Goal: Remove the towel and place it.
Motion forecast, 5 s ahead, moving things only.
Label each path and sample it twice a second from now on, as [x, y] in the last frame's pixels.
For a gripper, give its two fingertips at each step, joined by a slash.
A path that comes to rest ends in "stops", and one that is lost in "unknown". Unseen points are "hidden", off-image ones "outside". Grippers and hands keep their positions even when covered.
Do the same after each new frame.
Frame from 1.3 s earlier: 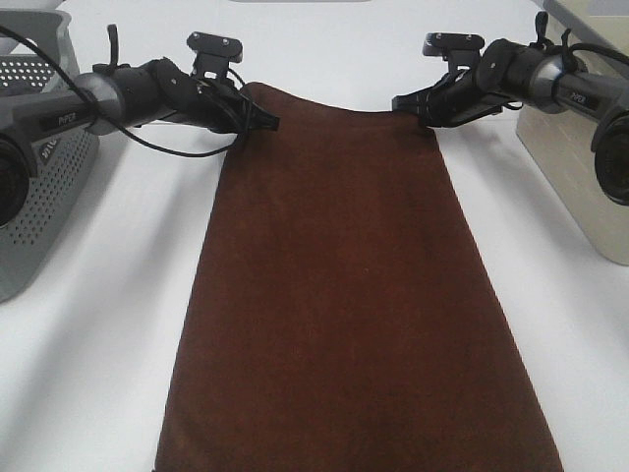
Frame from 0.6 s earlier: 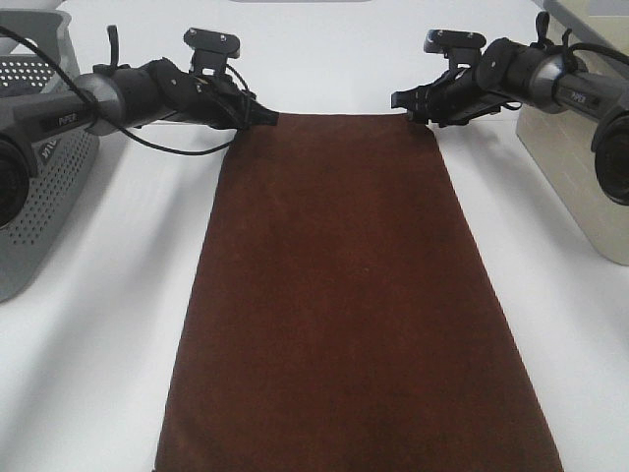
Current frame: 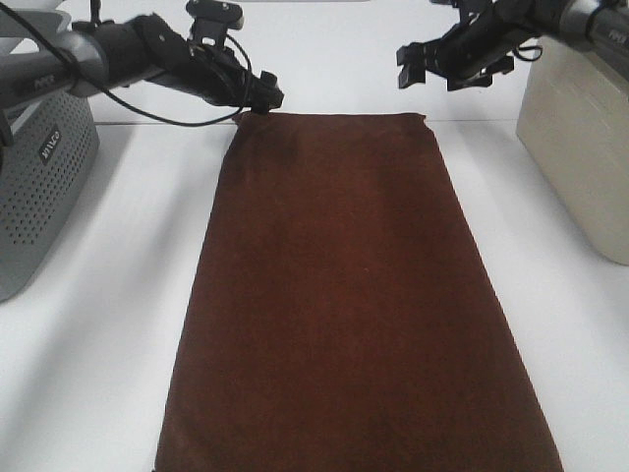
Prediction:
left gripper: [281, 96]/[263, 109] [255, 11]/[247, 22] outside outside outside outside outside outside outside outside outside

